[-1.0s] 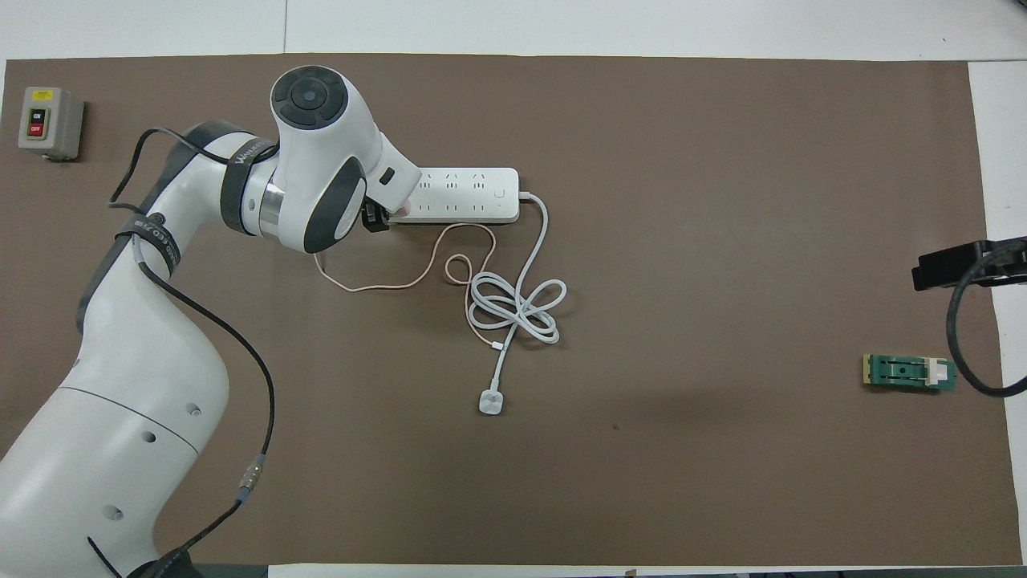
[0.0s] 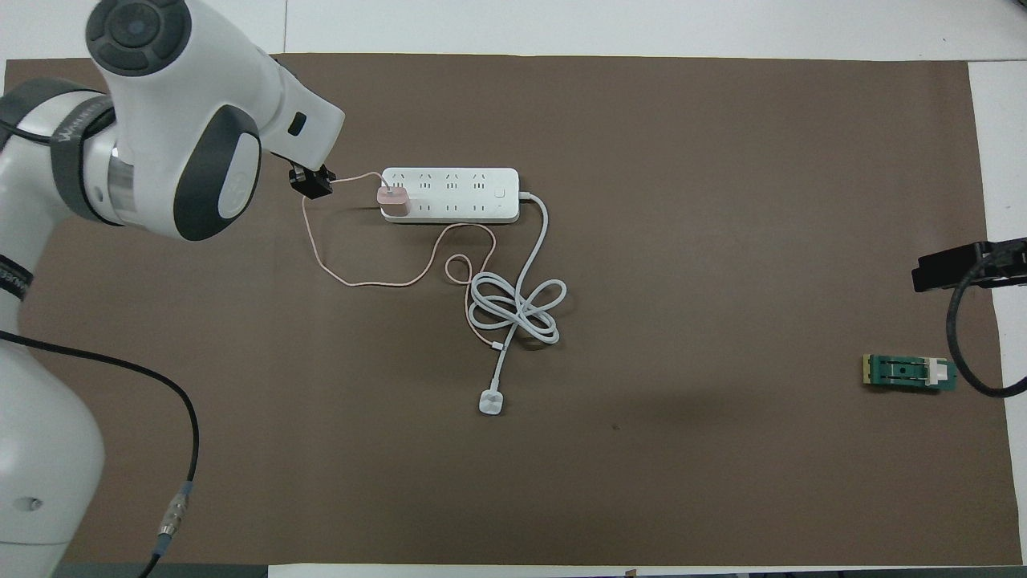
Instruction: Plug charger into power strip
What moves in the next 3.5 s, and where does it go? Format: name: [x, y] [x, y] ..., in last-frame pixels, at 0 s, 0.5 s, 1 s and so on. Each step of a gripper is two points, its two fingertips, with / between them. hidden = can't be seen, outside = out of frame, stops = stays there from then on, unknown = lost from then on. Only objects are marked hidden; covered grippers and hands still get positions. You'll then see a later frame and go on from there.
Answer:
robot's left gripper: [326, 175]/[305, 111] [229, 183]/[186, 117] [127, 186]/[50, 157] [63, 190]/outside [64, 218]/outside [75, 265]/outside [85, 269]/outside [94, 261]/outside
robot's right gripper: [1018, 273]/[922, 279] outside/[937, 278] outside/[943, 281] [1019, 277]/[927, 279] stops

